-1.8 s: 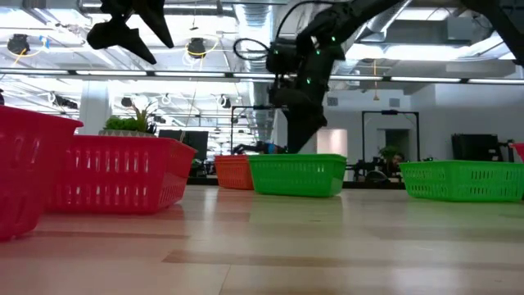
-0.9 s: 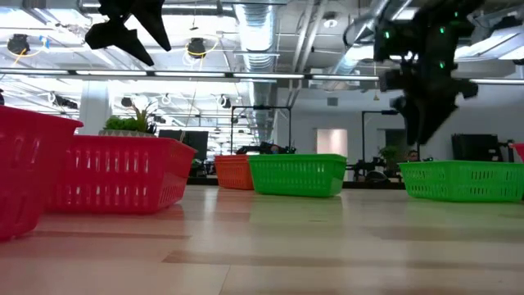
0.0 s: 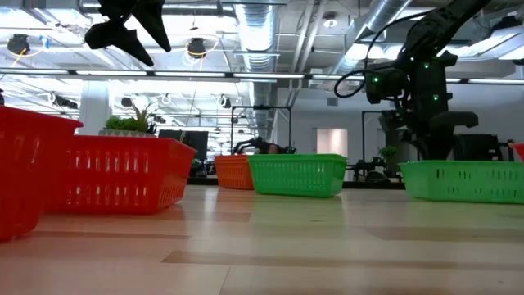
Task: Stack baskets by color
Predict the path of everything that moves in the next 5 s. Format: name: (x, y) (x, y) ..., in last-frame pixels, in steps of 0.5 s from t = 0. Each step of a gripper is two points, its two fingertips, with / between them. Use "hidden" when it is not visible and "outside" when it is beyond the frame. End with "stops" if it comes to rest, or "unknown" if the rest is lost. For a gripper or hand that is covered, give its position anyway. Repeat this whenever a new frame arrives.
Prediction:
green plastic basket: (467, 181) (401, 141) (336, 102) (299, 114) (299, 132) (301, 133) (302, 133) (303, 134) (305, 144) (303, 159) (304, 163)
robot's right gripper: (434, 177)/(433, 177) (409, 126)/(409, 126) (335, 97)/(335, 97) (295, 110)/(295, 111) (298, 128)/(298, 128) (299, 137)/(300, 137) (303, 137)/(303, 138) (299, 136)/(299, 138) (300, 137)/(300, 139) (300, 135)/(300, 140) (301, 105)/(301, 113)

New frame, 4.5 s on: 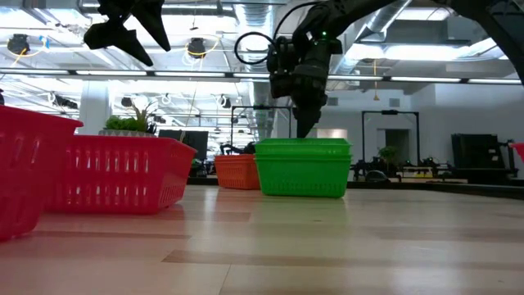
green plastic basket: (303, 159) (304, 163) (305, 167) (305, 170) (311, 172) stops
red plastic basket: (522, 175) (522, 175) (522, 175) (522, 175) (522, 175) (522, 175) (522, 175) (466, 145) (394, 108) (322, 70) (217, 57)
robot's left gripper: (153, 65)/(168, 51) (153, 65)/(168, 51) (153, 65)/(168, 51) (153, 65)/(168, 51) (153, 65)/(168, 51) (153, 64)/(167, 50) (152, 63)/(165, 49) (152, 63)/(165, 49) (152, 63)/(165, 49) (148, 65)/(161, 51) (138, 70)/(152, 57)
robot's right gripper: (300, 135)/(300, 140) (301, 105)/(301, 113) (292, 107)/(290, 117) (299, 152)/(300, 157) (319, 163)/(322, 166) (383, 78)/(381, 86) outside outside outside (358, 104)/(358, 105) (235, 36)/(235, 37)

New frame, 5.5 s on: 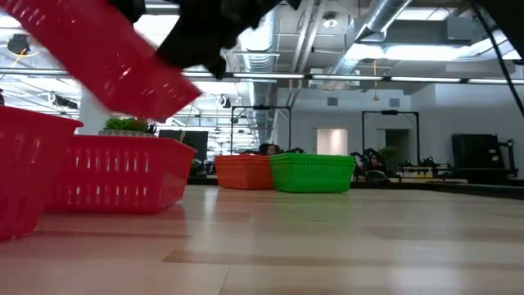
red plastic basket: (102, 51) (160, 90) (218, 129) (252, 155) (250, 161) (249, 166) (248, 168) stops
red plastic basket: (111, 175) (165, 175) (218, 176) (250, 177) stops
robot's right gripper: (157, 66)/(158, 67) (203, 117)/(203, 117) (267, 142)/(267, 142) (268, 155)/(268, 156) (271, 161)/(272, 161) (268, 159)/(269, 159) (264, 157)/(269, 158) (256, 100)/(263, 106) (224, 43)/(234, 57) (131, 3)/(151, 30) (95, 5)/(121, 38)

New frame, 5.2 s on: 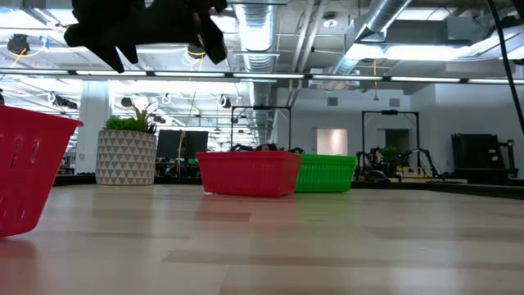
red plastic basket: (249, 172) (249, 172) (249, 172) (249, 172) (249, 172) (249, 172) (249, 172) (249, 172) (249, 172) (253, 172) (262, 173)
red plastic basket: (249, 175) (249, 175) (249, 175) (249, 175) (249, 175) (249, 175) (249, 175) (249, 175) (249, 175) (253, 176) (262, 176)
red plastic basket: (0, 170) (0, 170) (0, 162) (0, 152) (53, 146) (129, 166) (185, 107) (232, 97) (264, 96) (254, 128) (265, 149)
robot's right gripper: (85, 6)/(113, 40) (34, 66)/(74, 94) (14, 135)/(63, 156) (65, 170)/(69, 172) (135, 172)/(136, 173) (195, 161)/(196, 161) (222, 98)/(222, 98) (292, 65)/(292, 65) (288, 97)/(289, 97) (278, 127)/(278, 127) (287, 138)/(287, 139)

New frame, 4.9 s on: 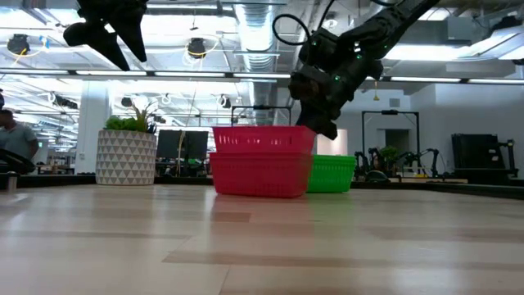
red plastic basket: (264, 147) (268, 154) (270, 160) (270, 167) stops
robot's left gripper: (129, 70)/(144, 62) (129, 70)/(144, 62) (129, 70)/(144, 62) (126, 71)/(143, 60) (146, 60)/(160, 45) (161, 19)/outside (125, 57)/(124, 35) (135, 90)/(132, 70) (138, 85)/(133, 64) stops
robot's right gripper: (288, 139)/(288, 140) (291, 141)/(292, 144) (296, 144)/(298, 148) (289, 53)/(292, 65) outside (409, 11)/(405, 30) (416, 43)/(409, 60) (413, 56)/(405, 73) (424, 65)/(413, 81) (424, 69)/(412, 82) (424, 69)/(412, 83)

